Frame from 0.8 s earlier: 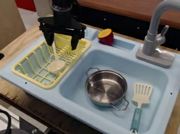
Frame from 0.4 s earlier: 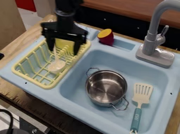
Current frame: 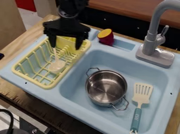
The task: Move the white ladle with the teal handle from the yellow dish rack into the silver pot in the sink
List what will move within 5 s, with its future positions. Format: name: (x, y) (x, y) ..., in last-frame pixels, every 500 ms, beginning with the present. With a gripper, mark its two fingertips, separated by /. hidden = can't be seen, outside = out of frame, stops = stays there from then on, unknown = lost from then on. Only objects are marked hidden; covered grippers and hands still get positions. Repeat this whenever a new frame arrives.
white ladle with teal handle: (55, 53) (55, 53) (55, 53) (55, 53) (55, 54) (55, 55) (51, 55) (50, 48) (63, 51) (78, 60) (93, 70)
black robot gripper: (53, 48)/(77, 50) (50, 43)/(72, 44) (47, 38)/(66, 39) (44, 33)/(61, 34) (46, 31)/(59, 32) (47, 31)/(57, 31) (41, 32)/(50, 32) (40, 27)/(48, 27) (49, 31)/(58, 31) (60, 39)/(69, 38) (68, 48)/(77, 44)

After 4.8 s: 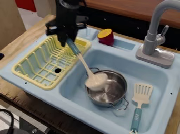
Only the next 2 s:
white ladle with teal handle: (88, 68) (100, 73) (106, 76) (105, 76) (104, 77)
black robot gripper: (63, 46)/(72, 43) (75, 50)/(84, 46) (79, 54)/(91, 49) (72, 57)/(90, 51) (68, 58)/(90, 53)

